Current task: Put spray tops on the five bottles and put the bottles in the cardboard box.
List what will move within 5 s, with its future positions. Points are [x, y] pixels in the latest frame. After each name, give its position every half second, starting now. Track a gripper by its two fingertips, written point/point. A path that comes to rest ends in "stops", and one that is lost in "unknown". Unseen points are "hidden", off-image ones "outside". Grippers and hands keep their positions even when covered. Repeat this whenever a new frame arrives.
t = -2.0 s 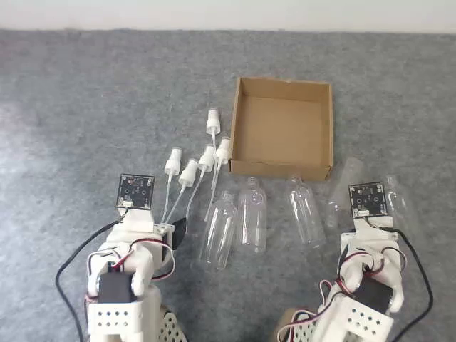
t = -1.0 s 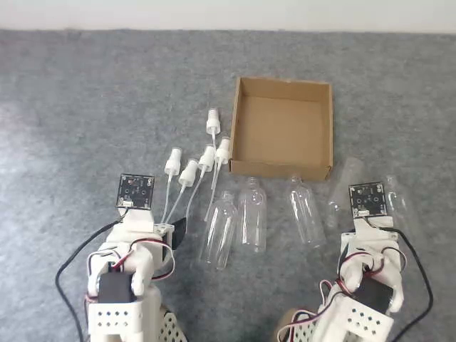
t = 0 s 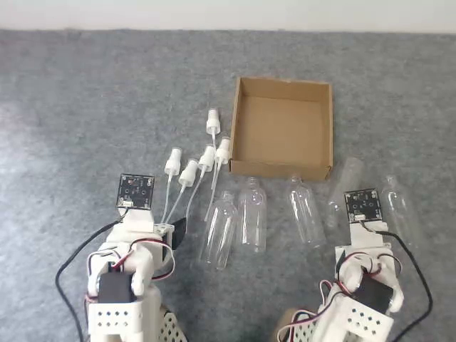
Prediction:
white spray top: [170, 178] [170, 178] [170, 178] [170, 178] [170, 178] [170, 178] [170, 178] [168, 183] [163, 194] [158, 205] [155, 212]
left gripper: [142, 217]/[185, 218] [142, 217]/[185, 218] [141, 214]/[179, 215] [134, 196]/[153, 198] [119, 159]/[155, 166] [130, 152]/[165, 159] [148, 153]/[177, 158] [158, 158]/[183, 161] [158, 167]/[178, 170] [157, 176]/[173, 179] [157, 181]/[170, 184]
right gripper: [354, 244]/[365, 245] [353, 240]/[364, 242] [361, 221]/[377, 223] [379, 201]/[405, 200] [387, 207]/[419, 195] [387, 210]/[420, 196] [386, 212]/[419, 198] [385, 213]/[417, 199] [385, 212]/[416, 199] [385, 211]/[415, 199] [386, 207]/[415, 196]

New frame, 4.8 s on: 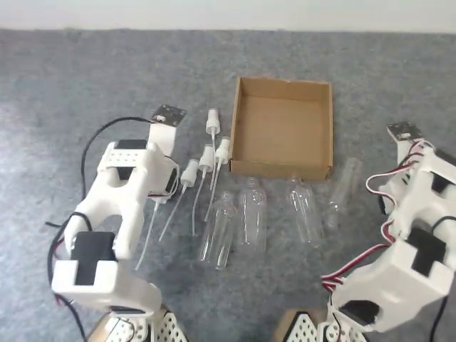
white spray top: [155, 212] [154, 212] [154, 213] [146, 191] [127, 136] [113, 98] [117, 100] [130, 111] [132, 105] [153, 119] [141, 110]
left gripper: [157, 181]/[170, 184] [157, 182]/[170, 184] [157, 182]/[170, 185] [145, 161]/[160, 162] [114, 108]/[138, 105] [90, 72]/[119, 65] [93, 75]/[121, 65] [109, 84]/[135, 76] [107, 76]/[135, 68] [134, 90]/[159, 85] [118, 77]/[144, 70]
right gripper: [385, 210]/[415, 199] [388, 202]/[416, 191] [391, 194]/[416, 183] [360, 184]/[383, 172] [276, 172]/[298, 157] [205, 184]/[226, 166] [173, 208]/[194, 186] [170, 197]/[192, 177] stops

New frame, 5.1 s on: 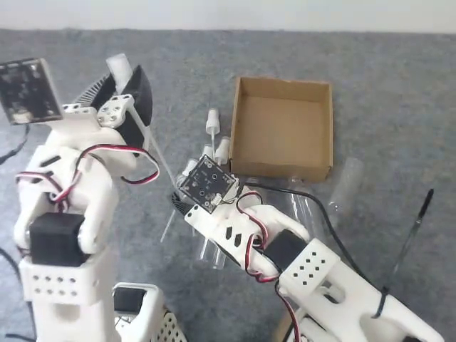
white spray top: [137, 107] [148, 109] [167, 125] [185, 142] [197, 156] [204, 159] [205, 150] [233, 120] [229, 80] [190, 87] [221, 110]
clear plastic bottle: [198, 206] [198, 206] [206, 201] [213, 196] [220, 192] [224, 190] [227, 187] [251, 160] [244, 121] [212, 127] [224, 139]
left gripper: [112, 73]/[139, 66] [128, 74]/[154, 68] [150, 96]/[175, 93] [172, 117]/[195, 117] [187, 138]/[212, 140] [191, 145]/[216, 151] [175, 144]/[222, 157] [155, 139]/[211, 149] [165, 138]/[218, 148] [180, 138]/[227, 158] [180, 138]/[228, 160]
right gripper: [172, 196]/[194, 176] [172, 196]/[194, 176] [182, 194]/[204, 174] [193, 192]/[215, 172] [202, 190]/[224, 170] [206, 187]/[228, 168] [210, 184]/[233, 165] [227, 148]/[257, 131] [216, 104]/[250, 90] [182, 116]/[214, 100] [192, 117]/[241, 103]

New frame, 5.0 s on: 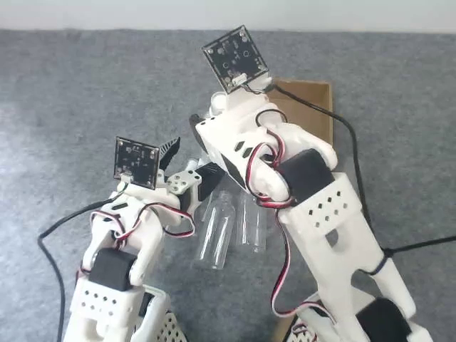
white spray top: [221, 110] [216, 133] [214, 135] [200, 148] [189, 154] [184, 151] [178, 148] [172, 145] [175, 147] stops
white spray top: [184, 190] hidden hidden hidden [94, 214] stops
white spray top: [202, 177] hidden [133, 177] stops
clear plastic bottle: [224, 139] [199, 148] [199, 150] [199, 149] stops
left gripper: [180, 138]/[228, 160] [180, 139]/[229, 154] [105, 135]/[155, 132] [53, 150]/[99, 141] [21, 158]/[65, 146] stops
right gripper: [192, 117]/[241, 103] [241, 107]/[281, 96] [219, 127]/[260, 114] [186, 154]/[227, 138] [168, 167]/[209, 153] [175, 158]/[215, 151] [181, 149]/[221, 150] [183, 150]/[222, 151] [183, 149]/[220, 151] stops

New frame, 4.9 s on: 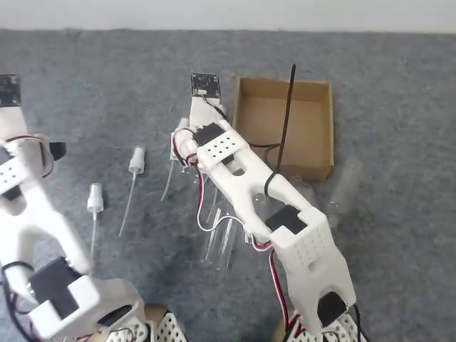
clear plastic bottle: [198, 146] hidden [183, 132] [309, 166] [398, 199] [418, 217] hidden hidden hidden hidden hidden
left gripper: [21, 159]/[66, 147] [22, 159]/[66, 147] [26, 161]/[71, 150] [50, 174]/[92, 166] [70, 190]/[108, 185] [89, 201]/[122, 199] [116, 197]/[140, 196] [142, 192]/[159, 194] [155, 190]/[169, 193] [158, 191]/[173, 194] [160, 191]/[175, 194]
right gripper: [183, 148]/[220, 151] [184, 155]/[208, 154] [171, 143]/[197, 134] [301, 186]/[326, 172] [391, 221]/[416, 205] [408, 235]/[434, 221] [406, 234]/[433, 220] [404, 233]/[432, 219] [403, 224]/[432, 210] [403, 209]/[432, 196] [403, 200]/[429, 187]

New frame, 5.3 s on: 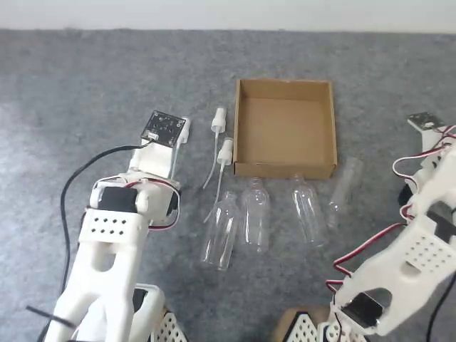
white spray top: hidden hidden hidden [94, 124] [129, 129] [141, 130] [148, 134] [169, 151] [189, 159] [195, 163] [197, 165]
clear plastic bottle: hidden [420, 197] hidden hidden [198, 210] [198, 211] [200, 211] [206, 209] [218, 203] stops
left gripper: [160, 191]/[175, 194] [160, 175]/[177, 178] [103, 136]/[125, 130] [66, 103]/[94, 91] [103, 105]/[130, 94] [118, 106]/[143, 96] [127, 108]/[151, 100] [152, 128]/[174, 123] [174, 138]/[197, 137] [183, 144]/[206, 144] [187, 148]/[209, 148]
right gripper: [402, 199]/[425, 185] [392, 171]/[419, 161] [274, 196]/[297, 180] [180, 217]/[201, 196] [175, 210]/[198, 189] [172, 205]/[197, 184] [174, 208]/[198, 184] [180, 211]/[202, 181] [191, 199]/[209, 168] [194, 197]/[212, 165] [195, 197]/[213, 165]

